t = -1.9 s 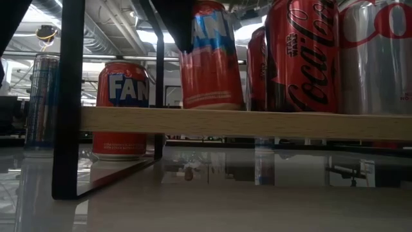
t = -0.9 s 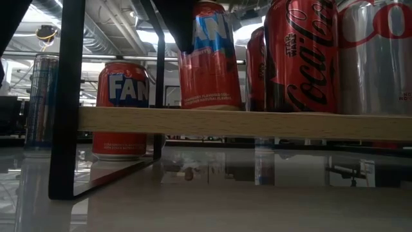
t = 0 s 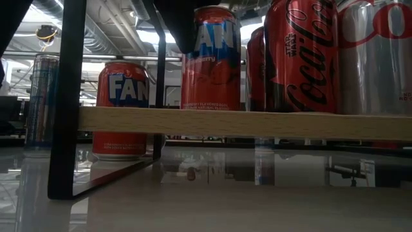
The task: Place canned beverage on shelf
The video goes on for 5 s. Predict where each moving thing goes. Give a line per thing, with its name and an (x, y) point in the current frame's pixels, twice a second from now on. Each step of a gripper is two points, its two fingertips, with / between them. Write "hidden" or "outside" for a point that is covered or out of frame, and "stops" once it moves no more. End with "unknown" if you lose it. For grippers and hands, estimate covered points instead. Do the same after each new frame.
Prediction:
red strawberry Fanta can: (211, 59) (212, 59) (212, 59) (212, 59) (212, 59) (212, 59) (209, 50) (197, 38) (181, 26) (174, 18) (174, 20)
robot's left gripper: (210, 77)/(191, 53) (202, 50)/(183, 11) (209, 27)/outside outside (234, 20)/outside (213, 49)/(243, 21) (211, 51)/(231, 28) (201, 39)/outside (191, 18)/outside (186, 5)/outside (183, 11)/outside

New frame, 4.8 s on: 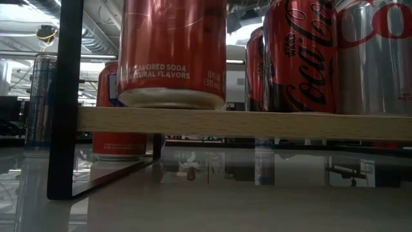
robot's left gripper: (185, 8)/outside (189, 8)/outside (193, 8)/outside (194, 11)/outside (200, 5)/outside outside outside outside outside outside outside

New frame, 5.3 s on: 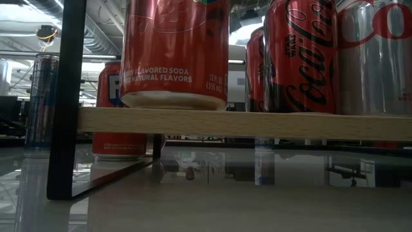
robot's left gripper: outside outside outside outside outside outside outside outside outside outside (188, 11)/outside

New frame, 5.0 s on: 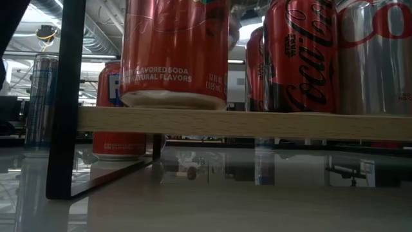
robot's left gripper: (188, 11)/outside (189, 26)/outside (186, 40)/(187, 10) (183, 44)/(182, 14) (191, 45)/(191, 8) (198, 44)/(201, 6) (210, 25)/outside (184, 55)/(186, 42) (187, 49)/(187, 34) (190, 40)/(193, 20) outside

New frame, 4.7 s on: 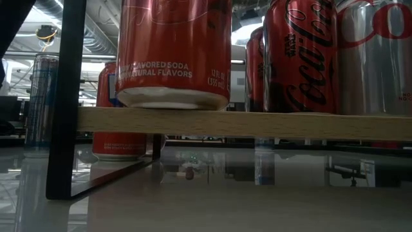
silver beverage can: (143, 137) (143, 137) (143, 137) (143, 137) (143, 137) (143, 137) (143, 137) (143, 137) (144, 137) (146, 137) (153, 137)
robot's left gripper: (197, 23)/(203, 1) outside (115, 18)/(124, 9) (113, 54)/(127, 43) (125, 58)/(143, 44) (127, 46)/(146, 21) (116, 53)/(139, 30) (118, 77)/(137, 66) (124, 83)/(144, 75) (118, 91)/(132, 86) (122, 89)/(130, 85)

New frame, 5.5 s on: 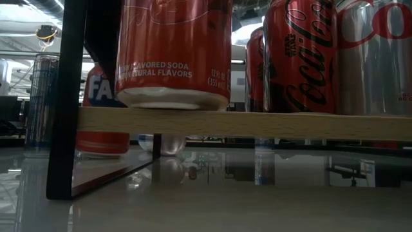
red strawberry Fanta can: (107, 108) (69, 94) (27, 82) (4, 82) (0, 85) (0, 85) (0, 85) (0, 85) (0, 85) (4, 63) (12, 11)
silver beverage can: (162, 137) (160, 137) (155, 137) (143, 137) (126, 137) (105, 137) (96, 137) stops
robot's left gripper: (118, 86)/(120, 82) (104, 73)/(92, 58) (64, 51)/(12, 14) (28, 54)/outside (31, 56)/outside (37, 52)/outside (34, 51)/outside (26, 61)/outside (36, 63)/outside (29, 69)/outside (47, 23)/outside

